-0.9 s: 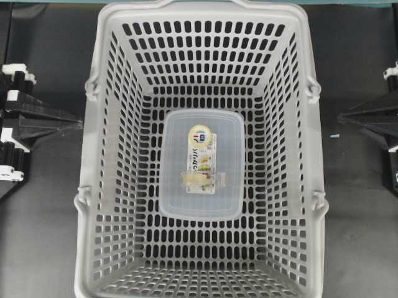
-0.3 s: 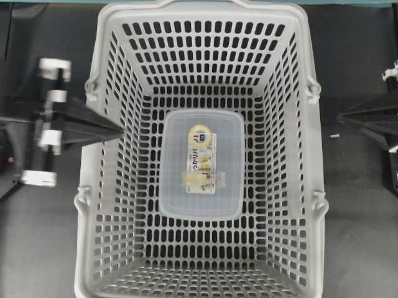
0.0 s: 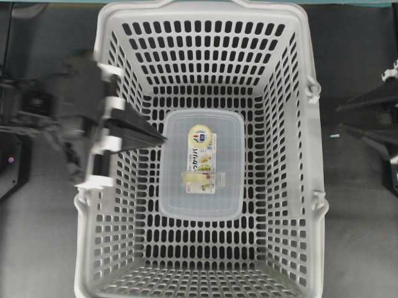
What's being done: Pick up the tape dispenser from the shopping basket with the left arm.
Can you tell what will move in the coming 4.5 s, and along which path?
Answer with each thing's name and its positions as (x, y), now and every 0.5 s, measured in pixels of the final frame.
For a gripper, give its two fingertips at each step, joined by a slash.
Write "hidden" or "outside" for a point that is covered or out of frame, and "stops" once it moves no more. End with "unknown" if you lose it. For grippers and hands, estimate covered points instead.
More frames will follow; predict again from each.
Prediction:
clear tape dispenser with yellowish tape: (203, 180) (203, 180) (203, 180) (204, 170) (206, 160) (206, 158) (206, 158) stops
left gripper: (166, 138)/(165, 142) (189, 140)/(184, 172) (196, 159)/(192, 190) (199, 155)/(195, 178) (200, 150)/(198, 166) (201, 149)/(198, 164) (201, 150)/(198, 165) stops
right gripper: (336, 109)/(339, 126) (333, 100)/(339, 139) stops

